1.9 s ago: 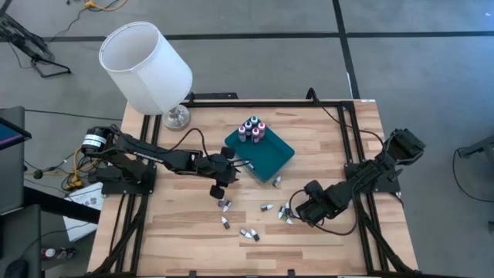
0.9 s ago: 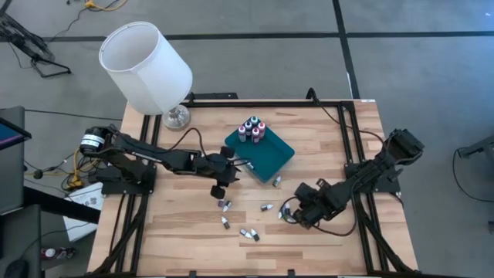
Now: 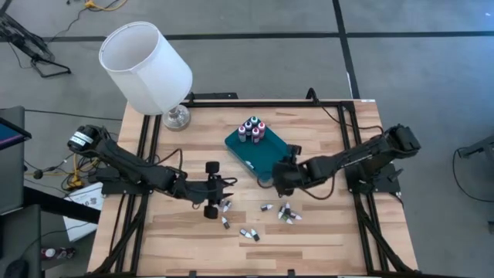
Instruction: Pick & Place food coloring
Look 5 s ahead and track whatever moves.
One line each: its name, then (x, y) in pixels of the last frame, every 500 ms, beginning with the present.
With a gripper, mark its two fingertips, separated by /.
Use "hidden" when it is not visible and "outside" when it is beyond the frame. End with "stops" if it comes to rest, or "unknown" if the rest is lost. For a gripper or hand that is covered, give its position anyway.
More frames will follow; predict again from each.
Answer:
purple food coloring bottle: (222, 202) hidden hidden hidden (222, 202) (222, 202) (221, 203) (220, 203) (219, 204) (215, 205) (211, 205)
robot's left gripper: (233, 185)/(233, 192) (232, 186)/(232, 193) (232, 186)/(232, 193) (228, 185)/(228, 192) (223, 189)/(224, 196) (222, 195)/(224, 202) (224, 197)/(226, 203) (222, 197)/(225, 202) (221, 197)/(223, 203) (218, 203)/(219, 209) (215, 200)/(216, 207)
robot's right gripper: (278, 165)/(279, 162) (268, 167)/(267, 163) (263, 172)/(262, 167) (263, 173)/(262, 168) (270, 175)/(269, 170) (272, 179)/(272, 173) stops

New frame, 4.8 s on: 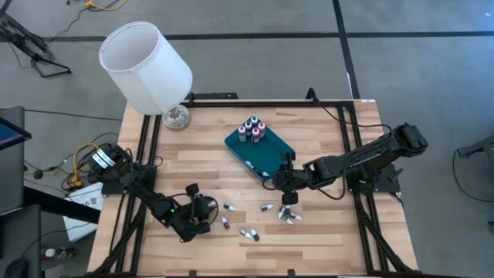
purple food coloring bottle: (211, 205) (211, 205) (211, 205) (211, 205) (211, 200) (224, 179) (234, 165) (240, 157) (247, 157) (261, 158) (259, 165)
robot's left gripper: (214, 200)/(216, 206) (213, 199)/(215, 207) (211, 201)/(213, 208) (212, 204)/(212, 207) (215, 198)/(216, 201) (227, 173)/(228, 177) (242, 159)/(243, 163) (246, 156)/(246, 160) (252, 155)/(251, 159) (266, 157)/(266, 161) (267, 159)/(266, 166)
robot's right gripper: (275, 179)/(274, 173) (275, 179)/(274, 173) (275, 179)/(274, 173) (275, 179)/(274, 173) (274, 179)/(274, 173) (273, 179)/(273, 174) (274, 183)/(274, 177) (272, 191)/(272, 186) (269, 206)/(268, 200) stops

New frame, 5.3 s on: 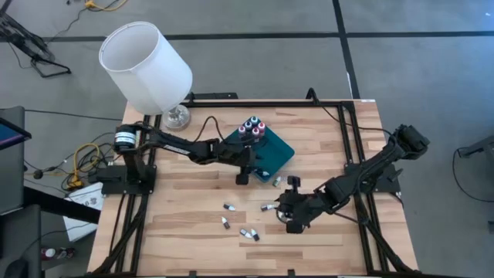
robot's left gripper: (263, 161)/(262, 168) (252, 182)/(249, 190) (248, 204)/(244, 211) (234, 223)/(230, 231) (221, 221)/(218, 228) (218, 213)/(216, 220) stops
robot's right gripper: (275, 208)/(275, 202) (291, 223)/(292, 217) (301, 224)/(303, 219) (300, 221)/(302, 216) (298, 218)/(300, 213) (296, 216)/(299, 211) (296, 214)/(298, 209) (293, 210)/(298, 203) stops

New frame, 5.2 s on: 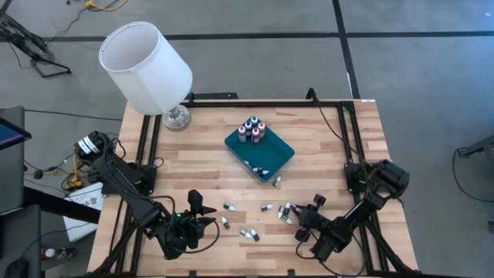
pink food coloring bottle: (296, 209) (290, 194) (280, 176) (266, 155) (262, 154) (261, 158) (255, 156) (247, 154) (248, 159) stops
robot's left gripper: (216, 210)/(215, 218) (216, 208)/(216, 216) (216, 205)/(216, 213) (216, 203)/(217, 211) (218, 196)/(220, 204) (217, 195)/(219, 203) (215, 193)/(218, 201) (214, 191)/(216, 198) (225, 203)/(225, 211) (225, 199)/(224, 207) (229, 202)/(227, 210)
robot's right gripper: (294, 208)/(296, 205) (293, 201)/(295, 198) (278, 174)/(280, 171) (265, 156)/(266, 152) (260, 157)/(261, 153) (259, 162)/(260, 157) (258, 163)/(259, 155) (254, 177)/(252, 167) (259, 194)/(256, 184) (274, 218)/(270, 210) (275, 219)/(271, 211)

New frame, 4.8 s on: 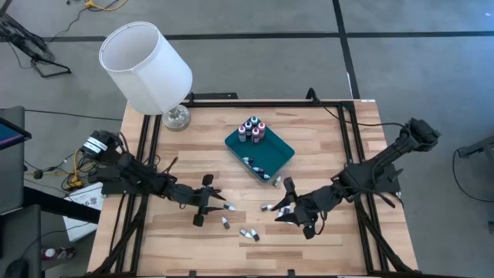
teal food coloring bottle: (229, 207) (229, 207) (229, 207) (230, 203) (231, 199) (232, 195) (246, 170) (256, 160) (259, 160) stops
robot's left gripper: (226, 201)/(224, 209) (231, 203)/(228, 210) (235, 205)/(233, 212) (234, 205)/(232, 211) (234, 205)/(232, 209) (238, 193)/(237, 197) (251, 168)/(251, 172) (260, 157)/(261, 161) stops

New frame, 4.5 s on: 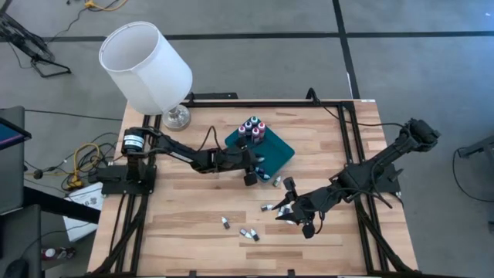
robot's left gripper: (263, 156)/(264, 161) (263, 155)/(264, 162) (254, 168)/(254, 175) (235, 184)/(235, 192) (227, 207)/(224, 215) stops
robot's right gripper: (276, 218)/(273, 210) (276, 218)/(273, 210) (277, 214)/(274, 207) (275, 214)/(273, 206) (277, 206)/(277, 198) (283, 217)/(283, 210) (280, 223)/(280, 216) (280, 222)/(281, 215) (282, 220)/(283, 214) (284, 220)/(285, 213) (286, 223)/(287, 216)

